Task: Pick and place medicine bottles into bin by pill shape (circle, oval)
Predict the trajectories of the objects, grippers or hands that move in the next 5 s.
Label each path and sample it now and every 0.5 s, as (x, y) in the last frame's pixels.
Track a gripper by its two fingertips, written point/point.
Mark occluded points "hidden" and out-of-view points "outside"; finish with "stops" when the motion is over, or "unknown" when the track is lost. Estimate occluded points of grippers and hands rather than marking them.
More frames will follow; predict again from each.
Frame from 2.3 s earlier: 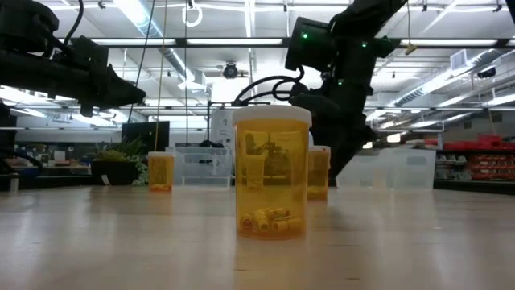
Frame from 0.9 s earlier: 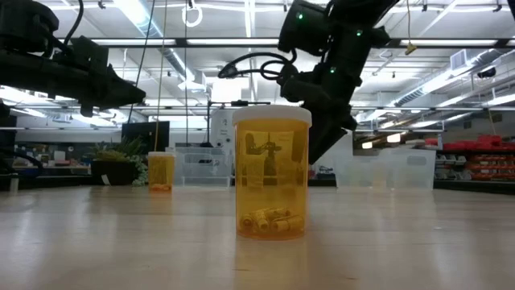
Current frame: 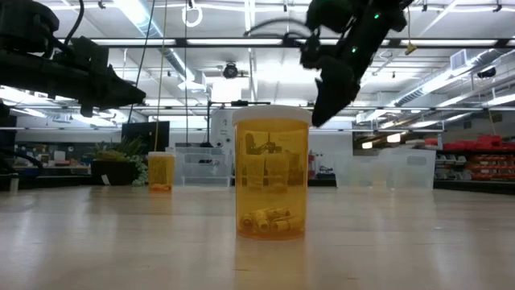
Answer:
robot's left gripper: (143, 100)/(146, 96) (143, 100)/(146, 96) (143, 100)/(146, 96) (145, 90)/(148, 84) (165, 95)/(168, 89) (167, 122)/(173, 117) (151, 137)/(162, 130) (139, 156)/(150, 153) (149, 175)/(160, 176) (154, 182)/(166, 184) (157, 182)/(166, 183)
robot's right gripper: (313, 125)/(317, 126) (318, 37)/(319, 43) (340, 26)/(338, 30) outside outside outside (371, 4)/(368, 6) stops

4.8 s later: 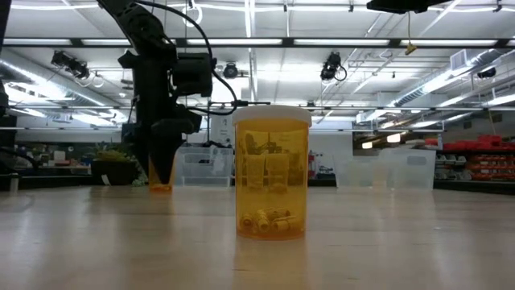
amber pill bottle with white cap: (161, 172) (175, 159) (209, 116) (213, 134) (217, 151) (218, 159) (218, 165) (218, 171) stops
robot's left gripper: (155, 182)/(166, 184) (171, 169)/(181, 169) (209, 128)/(219, 123) (212, 138)/(223, 135) (212, 158)/(223, 158) (212, 168)/(223, 169) (211, 168)/(224, 169) (215, 157)/(228, 158) (241, 138)/(250, 138) (240, 139)/(242, 139) (239, 164)/(237, 166)

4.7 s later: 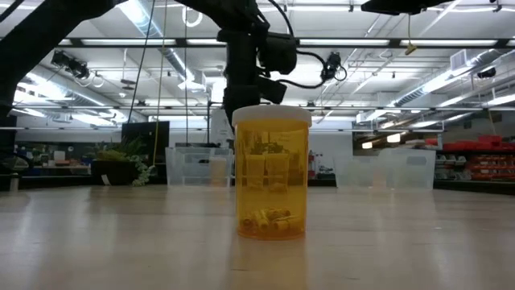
amber pill bottle with white cap: (255, 172) (255, 172) (255, 172) (256, 169) (252, 148) (236, 126) (222, 123) (209, 136) (202, 147) (201, 155) (199, 163)
robot's left gripper: (241, 147)/(241, 147) (244, 168)/(242, 171) (251, 171)/(250, 173) (252, 170)/(251, 172) (261, 139)/(263, 140) (234, 116)/(237, 117) (220, 119)/(225, 120) (199, 131)/(204, 133) (203, 156)/(210, 156) (195, 156)/(204, 157) (192, 160)/(203, 162)
robot's right gripper: (364, 8)/(361, 10) (364, 8)/(360, 10) (363, 9)/(360, 11) (363, 9)/(360, 11) (363, 9)/(360, 11) (363, 9)/(360, 11) (363, 17)/(361, 19) stops

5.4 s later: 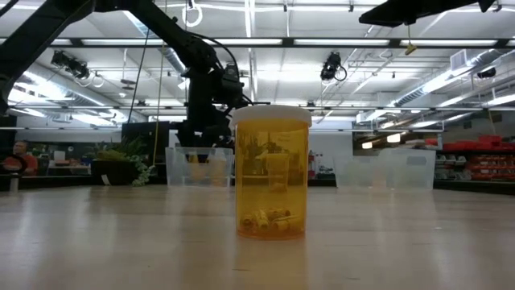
amber pill bottle with white cap: (277, 172) (277, 172) (277, 172) (277, 172) (277, 172) (277, 172) (277, 172) (277, 171) (268, 151) (249, 139) (228, 129)
robot's left gripper: (190, 162)/(202, 165) (194, 154)/(205, 159) (217, 137)/(227, 140) (243, 141)/(254, 139) (270, 146)/(283, 138) (273, 158)/(285, 154) (275, 172)/(284, 173) (278, 172)/(283, 172) (271, 150)/(275, 150) (248, 124)/(251, 124) (231, 122)/(235, 123)

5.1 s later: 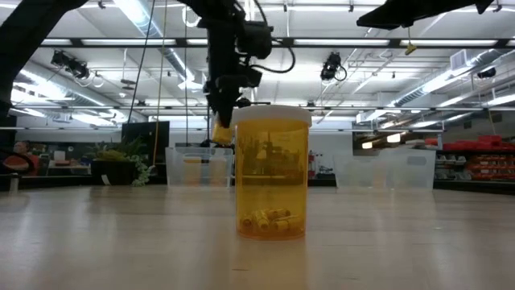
amber pill bottle with white cap: (224, 127) (200, 147) (190, 164) (187, 169) stops
robot's left gripper: (222, 126)/(227, 128) (197, 152)/(201, 155) (186, 163)/(192, 166) (184, 165)/(193, 169) (196, 158)/(205, 162) (232, 135)/(240, 135) (244, 130)/(253, 124) (247, 116)/(256, 101) (274, 86)/(289, 54) (321, 58)/(346, 12) (320, 77)/(331, 46)

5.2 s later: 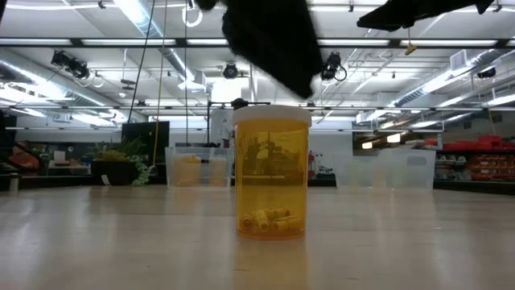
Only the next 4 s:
amber pill bottle with capsules: (272, 172) (270, 172) (271, 172) (276, 143) (274, 102) (254, 102) (229, 123) (223, 128) (215, 131)
robot's left gripper: (307, 96)/(317, 72) (291, 140)/(291, 135) (284, 146)/(281, 146) (294, 138)/(296, 134) (288, 76)/(290, 62) (258, 100)/(255, 102) (237, 114)/(235, 120) (225, 122)/(226, 127) (220, 127)/(222, 131)

